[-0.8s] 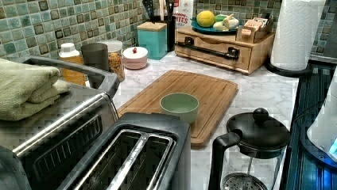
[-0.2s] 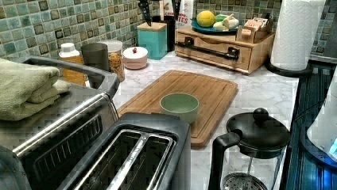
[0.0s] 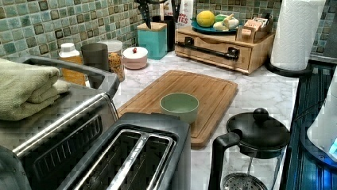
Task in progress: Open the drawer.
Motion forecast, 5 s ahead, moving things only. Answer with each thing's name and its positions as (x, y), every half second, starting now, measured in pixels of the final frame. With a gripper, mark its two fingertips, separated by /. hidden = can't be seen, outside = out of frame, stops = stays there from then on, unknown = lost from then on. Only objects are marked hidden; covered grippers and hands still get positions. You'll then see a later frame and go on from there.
wooden drawer with black handle: (223, 46) (223, 46) (223, 46) (223, 46) (223, 46) (223, 46) (223, 46) (223, 46) (223, 46) (219, 49) (211, 53)
black robot gripper: (150, 28)/(176, 23) (155, 34)/(176, 27) (165, 37)/(181, 29) (179, 39)/(194, 30) (187, 42)/(201, 32) (189, 49)/(202, 38) (191, 56)/(203, 46) (193, 63)/(205, 53) (194, 66)/(206, 57) (188, 71)/(201, 62) (178, 77)/(192, 67)

